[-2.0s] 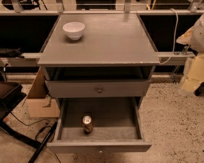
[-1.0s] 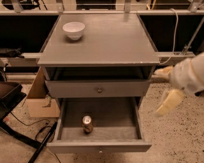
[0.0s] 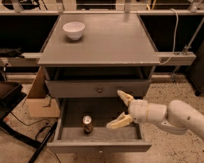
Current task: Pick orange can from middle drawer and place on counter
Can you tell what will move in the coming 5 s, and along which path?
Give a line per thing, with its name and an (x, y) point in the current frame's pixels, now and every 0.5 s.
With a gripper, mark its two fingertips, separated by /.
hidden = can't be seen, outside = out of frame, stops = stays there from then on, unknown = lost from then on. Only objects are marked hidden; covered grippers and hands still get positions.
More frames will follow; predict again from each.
orange can: (87, 124) (87, 124) (87, 124) (87, 124) (87, 124) (87, 124) (87, 124) (87, 125) (87, 125) (93, 123) (100, 122)
robot gripper: (118, 92)/(107, 126) (115, 92)/(105, 125) (109, 92)/(102, 125) (103, 94)/(98, 125) (99, 98)/(96, 128) (94, 103)/(93, 131) (87, 108)/(87, 135) (82, 114)/(82, 133) (81, 116)/(81, 130) (87, 114)/(87, 128) (93, 111)/(92, 125)

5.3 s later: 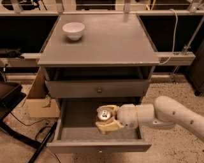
orange can: (105, 121) (117, 95) (121, 78) (121, 56) (123, 30) (123, 27) (120, 31) (120, 31) (120, 32) (119, 34) (120, 38)
robot gripper: (97, 110)/(96, 124) (110, 81)/(108, 94) (114, 64)/(112, 75) (116, 43)/(113, 52) (118, 17)/(116, 23) (118, 16)/(116, 20) (115, 22)/(113, 26) (115, 22)/(113, 26) (115, 22)/(112, 27) (116, 20)/(109, 28) (120, 18)/(106, 30)

